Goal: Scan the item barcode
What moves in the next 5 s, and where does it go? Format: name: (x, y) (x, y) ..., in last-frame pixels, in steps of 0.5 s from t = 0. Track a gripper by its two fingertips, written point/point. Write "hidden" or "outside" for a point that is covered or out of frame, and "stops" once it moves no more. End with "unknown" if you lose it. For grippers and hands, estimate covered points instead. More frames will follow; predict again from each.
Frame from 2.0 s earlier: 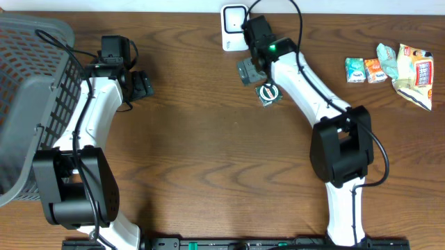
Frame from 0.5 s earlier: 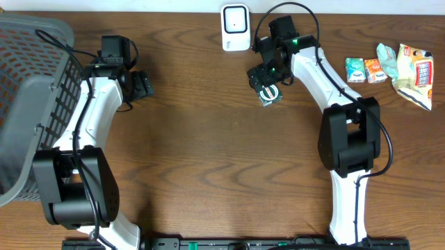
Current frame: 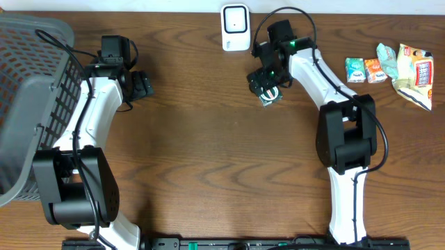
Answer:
small dark green box with round white label: (269, 94) (270, 94) (273, 94) (275, 96) (267, 97) (243, 86) (220, 76) (222, 72) (234, 58) (233, 55) (231, 53)
right gripper: (255, 92)/(281, 81) (258, 94)/(282, 85) (262, 95)/(282, 87) (264, 96)/(282, 89) (258, 95)/(275, 92) (235, 82)/(245, 81) (212, 68)/(215, 70) (212, 64)/(215, 67) (225, 47)/(227, 51) (223, 45)/(225, 48) (222, 43)/(224, 47)

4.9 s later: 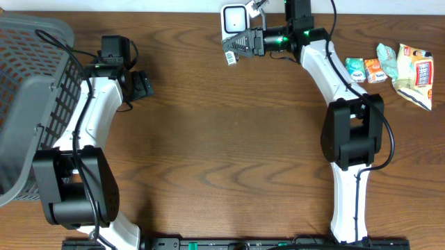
small dark green box with round white label: (232, 53) (231, 53) (230, 54) (230, 54) (231, 56) (244, 81) (255, 94) (262, 94) stops
right gripper: (222, 43)/(224, 47) (221, 43)/(223, 47) (220, 43)/(222, 47) (219, 43)/(221, 47) (220, 46)/(222, 49) (233, 76)/(244, 75) (244, 85)/(267, 82) (252, 76)/(288, 73) (252, 76)/(286, 91) (248, 83)/(278, 103) (249, 87)/(274, 106)

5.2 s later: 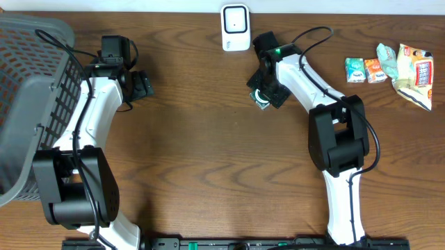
small dark green box with round white label: (262, 96) (261, 97) (262, 95) (263, 95) (256, 84) hidden hidden hidden hidden hidden (351, 32)
right gripper: (250, 87)/(274, 105) (250, 90)/(270, 105) (252, 88)/(273, 100) (253, 88)/(273, 99) (248, 77)/(267, 84) (235, 41)/(252, 45) (229, 15)/(245, 18) (227, 10)/(243, 12) (232, 16)/(248, 17) (281, 19)/(297, 22) (345, 24)/(363, 34)

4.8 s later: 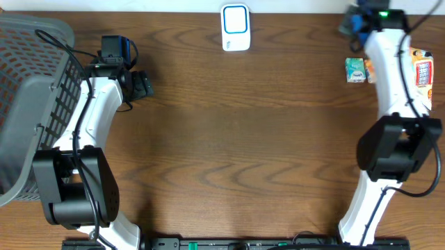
small dark green box with round white label: (347, 25) (356, 43) (366, 61) hidden hidden (368, 65) stops
right gripper: (345, 20)/(359, 27) (345, 31)/(370, 45) (346, 41)/(382, 63) (323, 62)/(365, 77) (295, 85)/(341, 89) (314, 144)/(362, 151) (311, 160)/(360, 164) (309, 154)/(357, 158) (308, 151)/(353, 151) (308, 151)/(350, 144) (311, 147)/(352, 140)

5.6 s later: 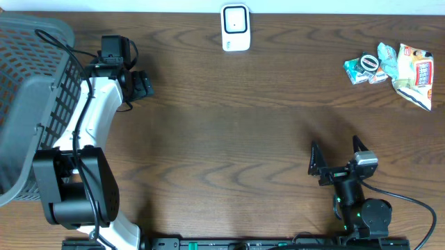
left gripper: (117, 90)/(149, 87) (117, 90)/(149, 87) (117, 90)/(149, 87) (117, 90)/(149, 87) (117, 90)/(149, 87) (117, 90)/(149, 87) (117, 90)/(149, 87) (117, 90)/(149, 87) (116, 103)/(149, 99) (114, 110)/(148, 105) (113, 126)/(148, 120)

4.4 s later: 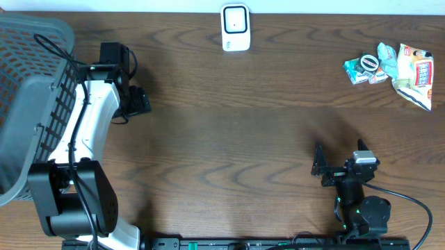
left gripper: (114, 106)/(147, 102) (113, 124)/(148, 119) (110, 135)/(146, 126) (109, 148)/(147, 142) (108, 151)/(147, 145) (109, 146)/(149, 141) (112, 140)/(152, 138) (112, 140)/(152, 139) (110, 141)/(150, 139) stops

